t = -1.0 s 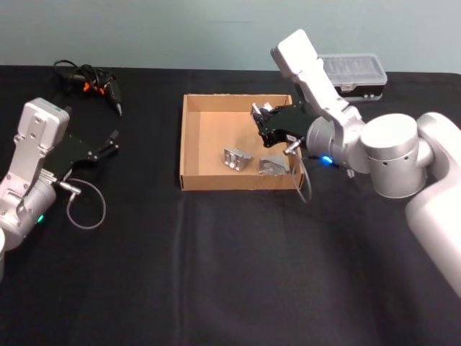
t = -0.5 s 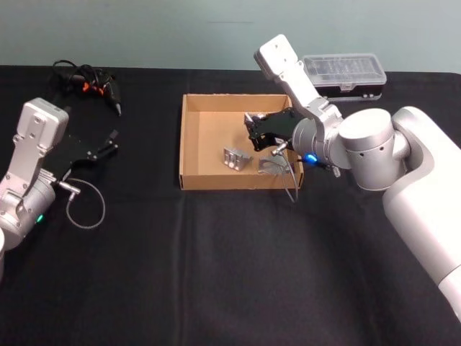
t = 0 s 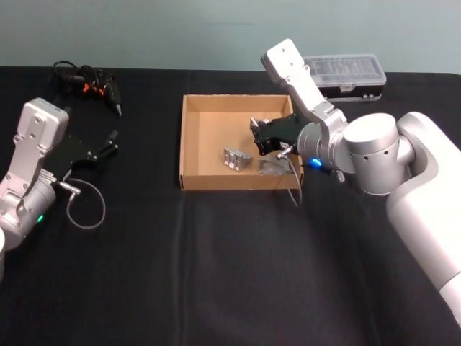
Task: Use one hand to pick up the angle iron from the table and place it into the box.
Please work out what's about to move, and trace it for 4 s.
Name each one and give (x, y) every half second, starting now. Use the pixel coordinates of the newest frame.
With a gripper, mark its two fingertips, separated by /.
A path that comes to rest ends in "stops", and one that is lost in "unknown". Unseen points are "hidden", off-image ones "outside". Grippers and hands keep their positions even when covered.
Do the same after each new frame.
silver angle iron bracket: (262, 130) (264, 136) (266, 140) stops
robot's right gripper: (255, 130)/(259, 128) (255, 134)/(260, 130) (247, 138)/(266, 124) (241, 134)/(274, 110) (270, 112)/(307, 88) (312, 124)/(351, 105) (317, 133)/(357, 116) stops

